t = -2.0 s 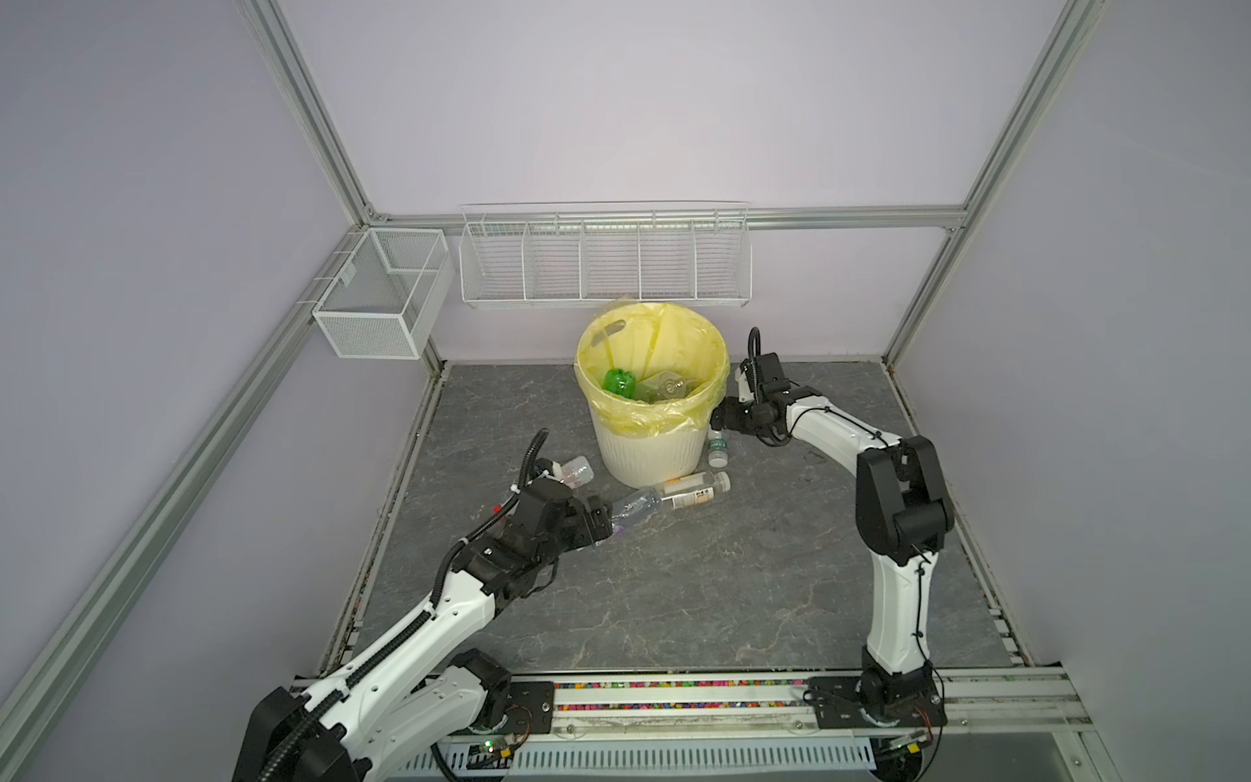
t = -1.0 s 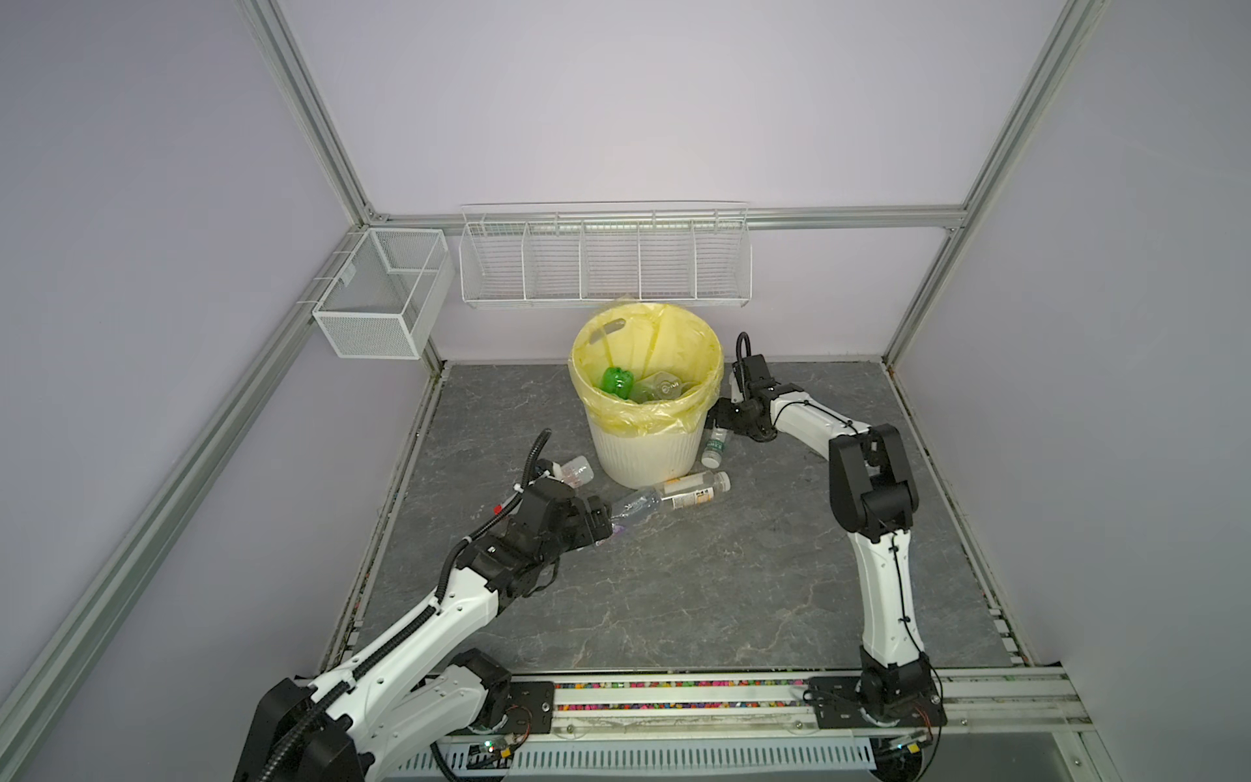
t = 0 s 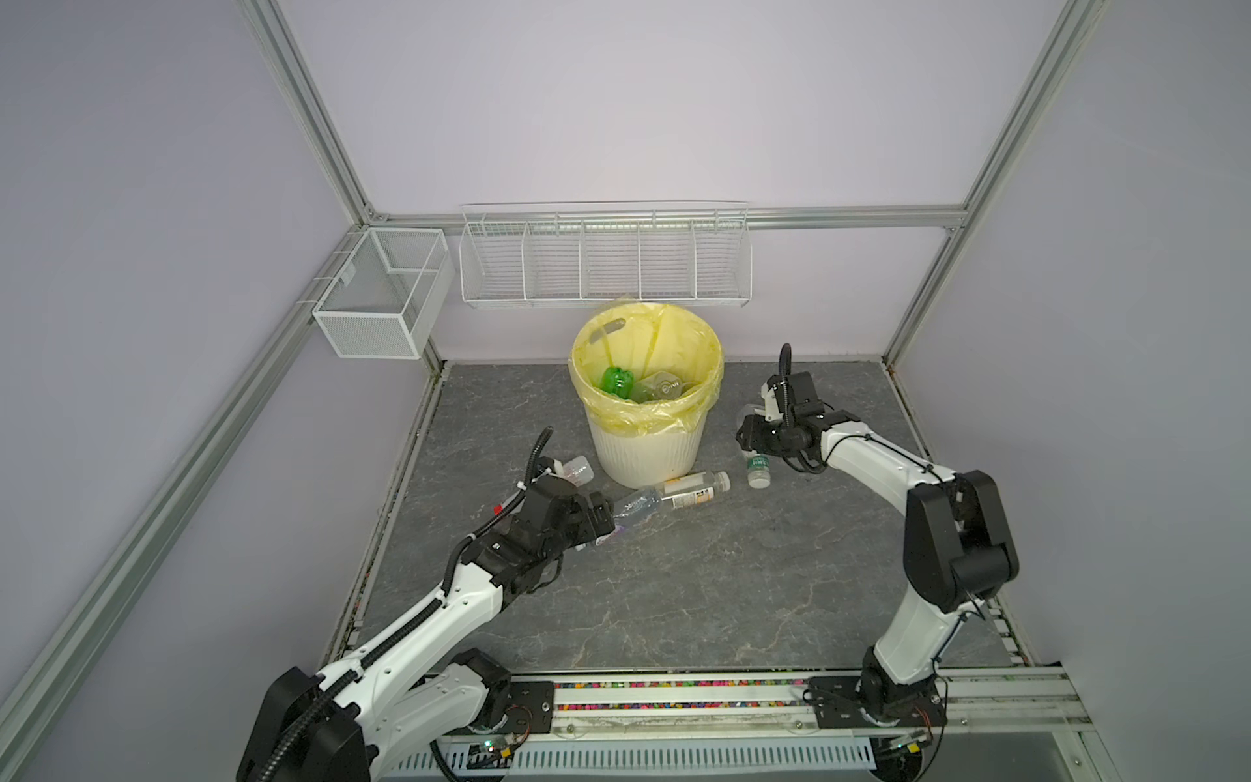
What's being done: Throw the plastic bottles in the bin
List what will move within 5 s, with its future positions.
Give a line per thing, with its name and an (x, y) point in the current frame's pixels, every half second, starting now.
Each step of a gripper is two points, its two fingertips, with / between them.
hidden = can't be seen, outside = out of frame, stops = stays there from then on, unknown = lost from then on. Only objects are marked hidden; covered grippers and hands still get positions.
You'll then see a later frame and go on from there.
clear bottle with green neck band: (754, 446) (778, 434) (825, 456) (784, 402) (698, 322) (672, 339) (645, 356) (623, 369) stops
left gripper: (608, 499)/(614, 528) (608, 495)/(614, 526) (611, 493)/(617, 523) (608, 494)/(614, 524) (604, 497)/(609, 527) (615, 501)/(616, 531) (625, 505)/(622, 536) (633, 508)/(628, 539) (634, 506)/(630, 537) (637, 512)/(631, 544) (636, 521)/(629, 555)
right gripper: (745, 418)/(739, 442) (760, 420)/(762, 448) (801, 443)/(811, 481) (757, 390)/(770, 432) (681, 317)/(695, 357) (706, 365)/(721, 404) (731, 413)/(747, 451) (751, 452)/(769, 489) (755, 454)/(773, 491) stops

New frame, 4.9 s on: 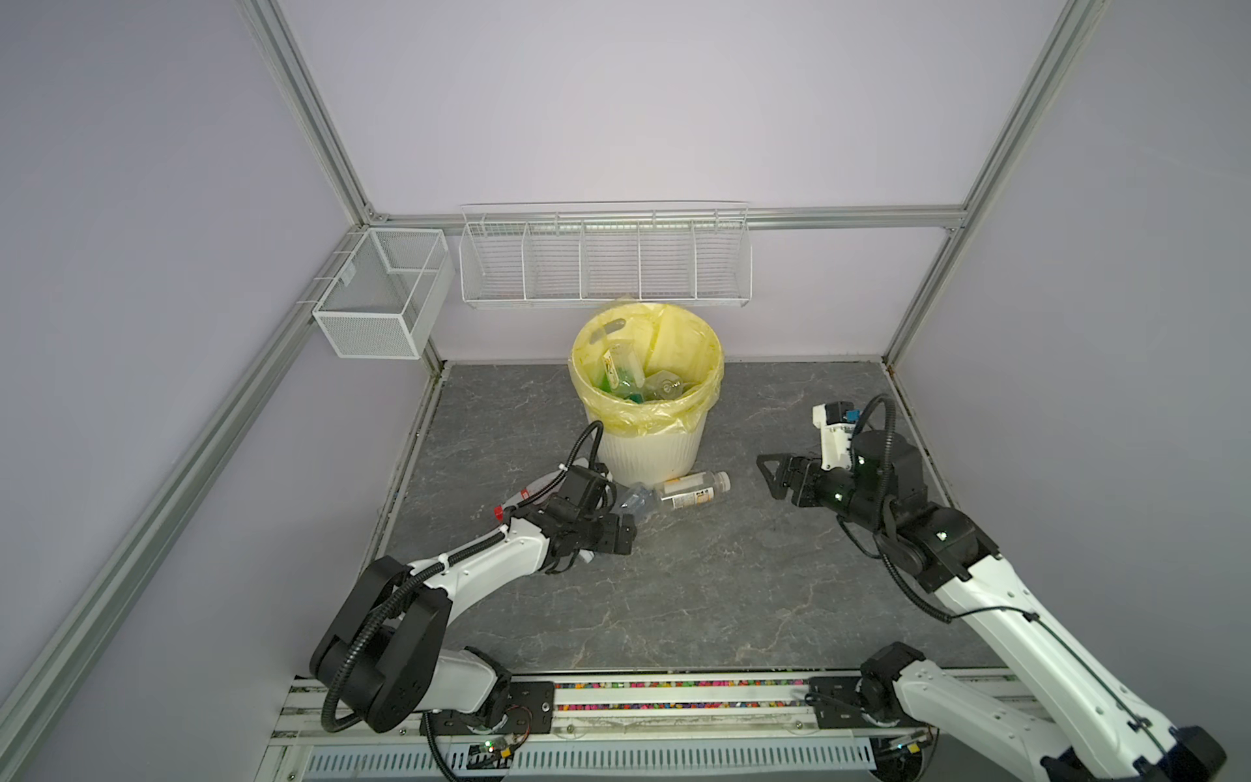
clear unlabelled bottle: (625, 516) (625, 519) (623, 521) (615, 519) (595, 509) (571, 498) (555, 476) (545, 447) (540, 437) (593, 358) (670, 357)
left gripper: (635, 520)/(629, 553) (638, 527)/(629, 560) (635, 531)/(625, 563) (627, 534)/(618, 566) (611, 531)/(603, 567) (592, 522)/(583, 565) (582, 501)/(572, 552) (574, 473)/(563, 533) (569, 464)/(559, 528) (617, 386)/(611, 438) (648, 347)/(645, 391)

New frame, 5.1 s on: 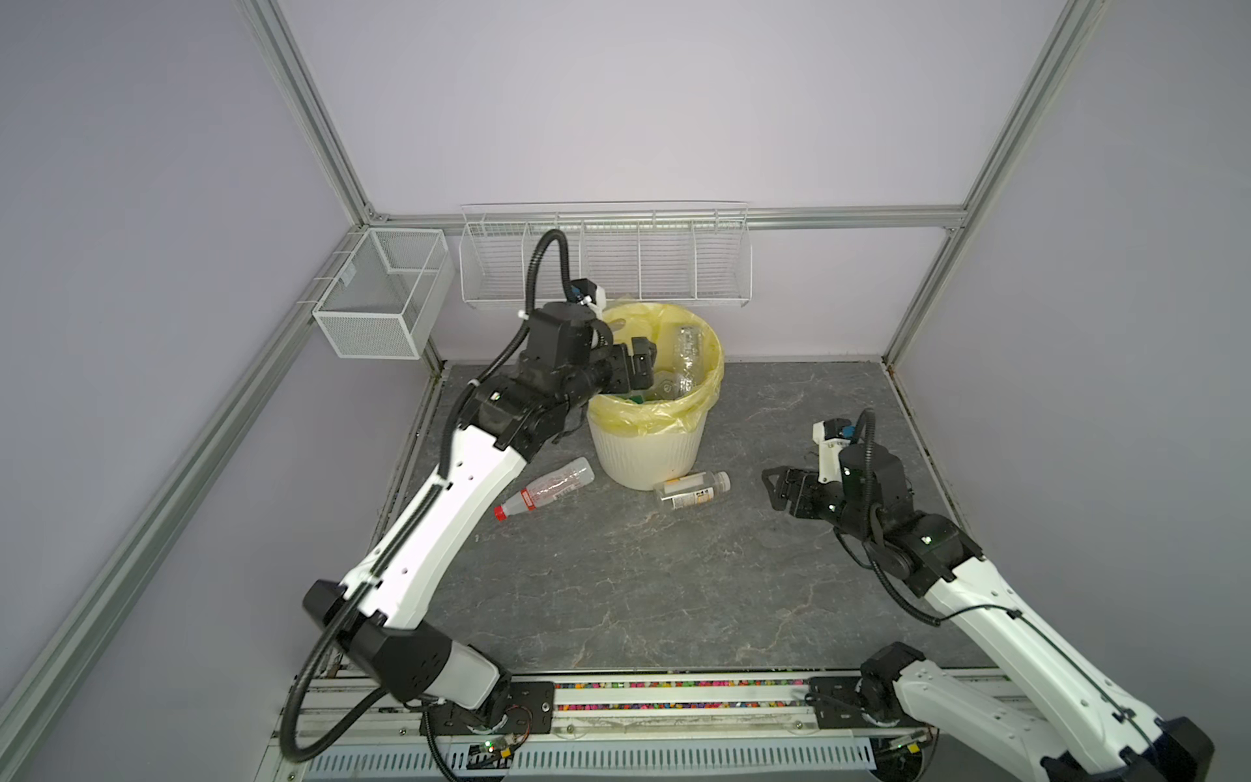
left gripper: (653, 342)/(651, 385) (633, 385)/(633, 425) (614, 427)/(615, 465) (604, 455)/(609, 489) (595, 463)/(603, 496) (586, 468)/(596, 500) (579, 473)/(588, 504) stops
right gripper: (762, 473)/(774, 508) (756, 473)/(764, 506) (750, 473)/(755, 503) (745, 475)/(743, 502) (729, 474)/(723, 499) (711, 474)/(703, 496) (699, 476)/(690, 500) (685, 471)/(684, 497) (678, 468)/(682, 497) (676, 470)/(688, 495) (695, 487)/(710, 509)

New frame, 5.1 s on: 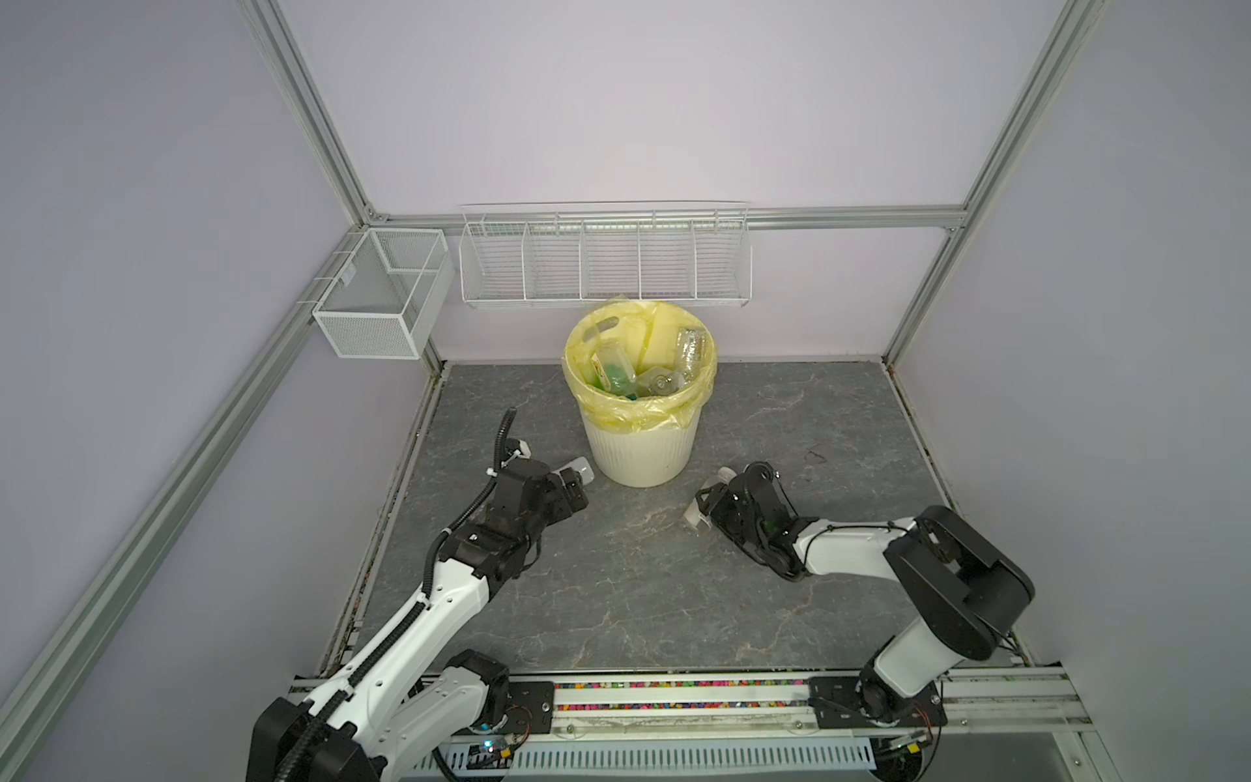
bottle with orange and white label: (711, 497) (749, 477) (786, 457) (827, 456) (767, 390) (686, 327) (640, 348) (649, 360) stops
left gripper: (577, 473)/(586, 504) (578, 471)/(589, 502) (580, 468)/(591, 500) (581, 467)/(592, 499) (578, 471)/(589, 503) (575, 473)/(587, 504) (573, 473)/(585, 502) (574, 472)/(586, 502) (570, 466)/(581, 496) (561, 456)/(567, 489) (547, 462)/(545, 497)
right gripper: (700, 491)/(715, 512) (734, 472)/(751, 503) (768, 453)/(787, 495) (807, 454)/(825, 504) (749, 389)/(766, 437) (682, 327)/(695, 371) (695, 372)/(706, 412) (762, 442)/(773, 485) (773, 472)/(782, 515) stops

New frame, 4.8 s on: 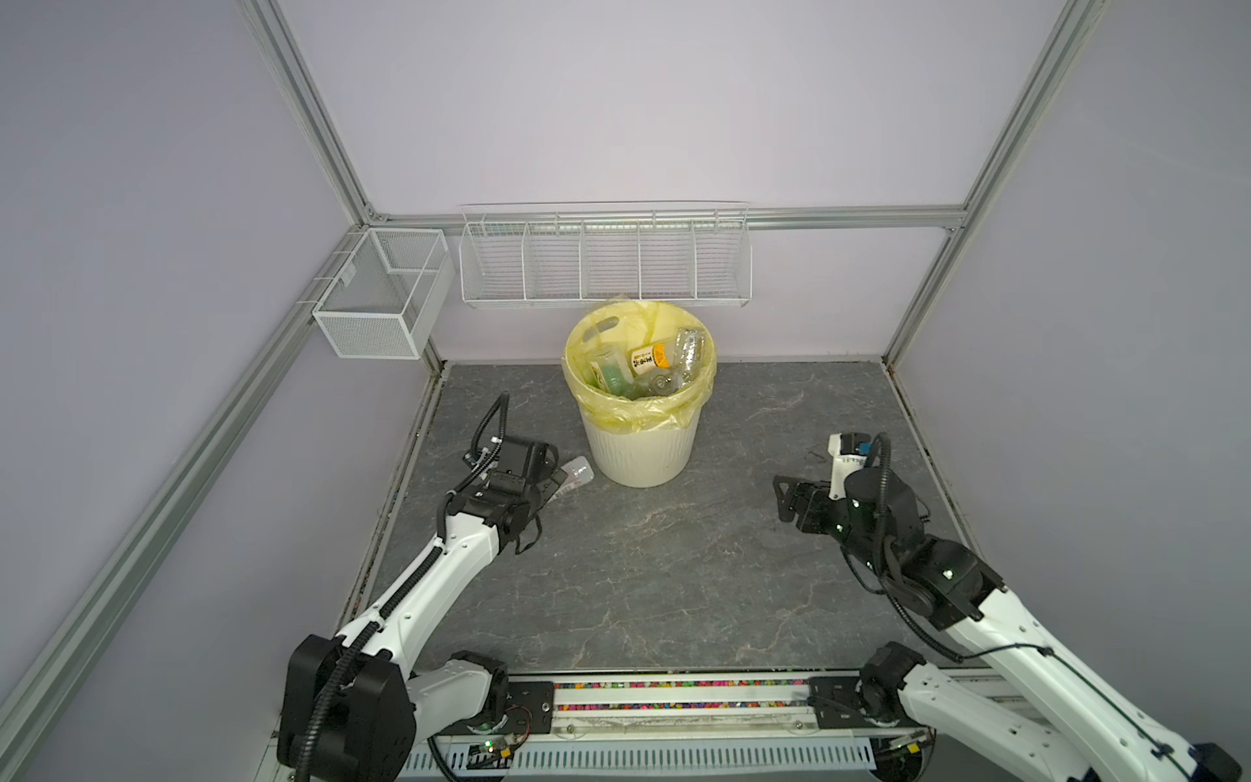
bottle with red cap: (545, 489) (545, 489) (545, 489) (548, 491) (560, 505) (567, 504) (574, 495) (574, 500) (567, 505) (548, 484) (538, 438)
left gripper: (553, 454)/(555, 489) (538, 473)/(530, 509) (524, 495)/(506, 528) (525, 504)/(507, 531) (530, 501)/(522, 530) (534, 492)/(528, 522) (539, 480)/(535, 510) (538, 478)/(530, 509) (531, 472)/(518, 500) (510, 443)/(496, 468) (495, 397)/(481, 424)
right gripper: (774, 479)/(784, 520) (778, 480)/(788, 522) (782, 481)/(792, 524) (785, 481)/(793, 525) (792, 484)/(800, 529) (799, 486)/(804, 531) (801, 487)/(805, 532) (797, 488)/(803, 532) (785, 487)/(788, 526) (771, 481)/(773, 518) (769, 478)/(771, 516)

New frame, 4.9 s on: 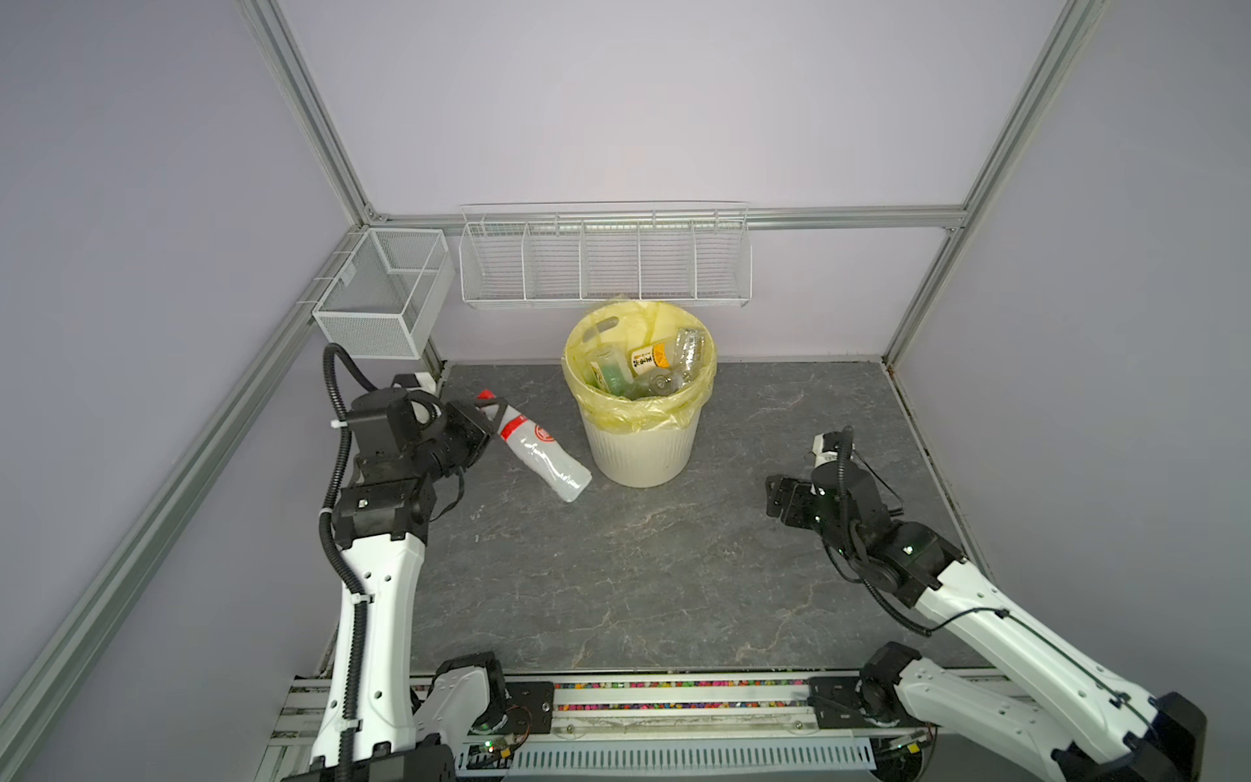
bottle with red cap: (538, 448) (540, 397) (598, 374) (639, 360) stops
left gripper: (495, 407)/(481, 434) (498, 358)/(481, 385) (528, 287)/(538, 310) (537, 251)/(568, 271) (509, 326)/(534, 350) (513, 383)/(534, 409) (512, 433)/(530, 460) (506, 466)/(519, 492) (497, 464)/(512, 486) (482, 454)/(513, 468) (471, 446)/(514, 454)
right gripper: (768, 479)/(770, 516) (770, 475)/(772, 514) (777, 476)/(780, 516) (780, 478)/(784, 518) (777, 476)/(778, 515) (802, 474)/(799, 513) (815, 475)/(811, 513) (818, 477)/(815, 513) (839, 475)/(833, 508) (833, 475)/(826, 507) (829, 475)/(821, 506)

